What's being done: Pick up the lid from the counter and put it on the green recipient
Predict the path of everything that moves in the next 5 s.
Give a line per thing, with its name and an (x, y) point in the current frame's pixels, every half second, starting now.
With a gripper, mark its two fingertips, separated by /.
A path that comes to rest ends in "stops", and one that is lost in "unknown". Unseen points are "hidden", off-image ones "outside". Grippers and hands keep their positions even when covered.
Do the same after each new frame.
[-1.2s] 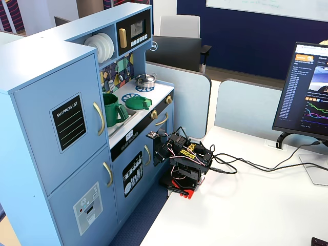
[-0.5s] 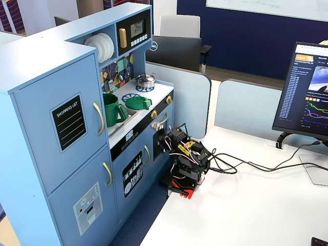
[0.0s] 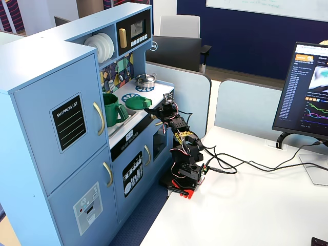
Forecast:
green lid: (138, 103) (138, 103) (138, 103) (137, 103) (126, 98) (115, 93) (111, 93) (111, 96) stops
black robot gripper: (144, 110)/(146, 109) (139, 108)/(141, 107) (136, 105)/(143, 102) (138, 104)/(139, 100) (128, 97)/(130, 94) (119, 91)/(121, 89) (112, 90)/(117, 86) (108, 92)/(116, 86) (109, 99)/(119, 92) (131, 126)/(135, 121) (149, 151)/(150, 149)

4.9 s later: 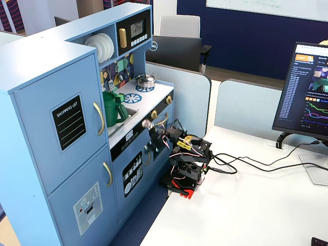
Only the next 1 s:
black robot gripper: (148, 148)/(149, 145) (154, 167)/(155, 166) (154, 167)/(155, 166)

